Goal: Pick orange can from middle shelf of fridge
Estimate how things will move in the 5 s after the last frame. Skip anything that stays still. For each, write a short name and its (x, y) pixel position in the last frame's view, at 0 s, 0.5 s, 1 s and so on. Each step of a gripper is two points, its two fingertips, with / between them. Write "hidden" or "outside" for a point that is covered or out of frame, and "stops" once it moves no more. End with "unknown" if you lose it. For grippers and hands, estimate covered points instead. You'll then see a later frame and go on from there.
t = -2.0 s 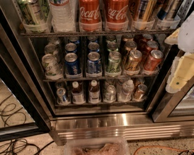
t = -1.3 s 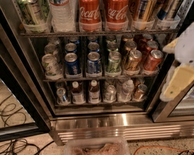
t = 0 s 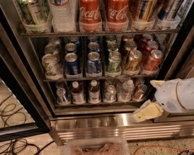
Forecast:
robot gripper: (132, 118)/(151, 82) (130, 111)/(151, 78) (131, 107)/(153, 75) (131, 105)/(155, 73) (128, 102)/(155, 69) (124, 92)/(156, 62) (122, 85)/(156, 59) (119, 84)/(154, 59) (118, 82)/(151, 60) (118, 81)/(148, 61) (120, 76)/(144, 61)

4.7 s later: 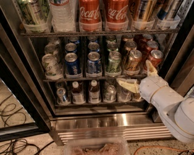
robot gripper: (117, 80)/(147, 61) (122, 74)/(143, 61) (124, 73)/(145, 61) (124, 74)/(148, 62) (124, 73)/(149, 63) (124, 71)/(146, 63) (124, 69)/(144, 61) (123, 67)/(144, 59) (123, 64)/(144, 57) (123, 63)/(142, 57) (122, 63)/(141, 56)

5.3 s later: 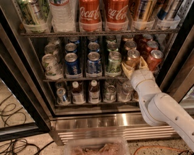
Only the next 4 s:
orange can: (132, 61) (131, 60) (131, 59) (134, 60) (136, 60) (135, 61) (125, 62) (105, 66) (104, 68)
robot gripper: (122, 63)/(141, 56) (122, 62)/(140, 56) (122, 60)/(140, 54) (124, 61)/(142, 53) (126, 61)/(145, 53) (124, 62)/(143, 53) (115, 64)/(132, 54) (95, 68)/(111, 57) (93, 69)/(110, 58)

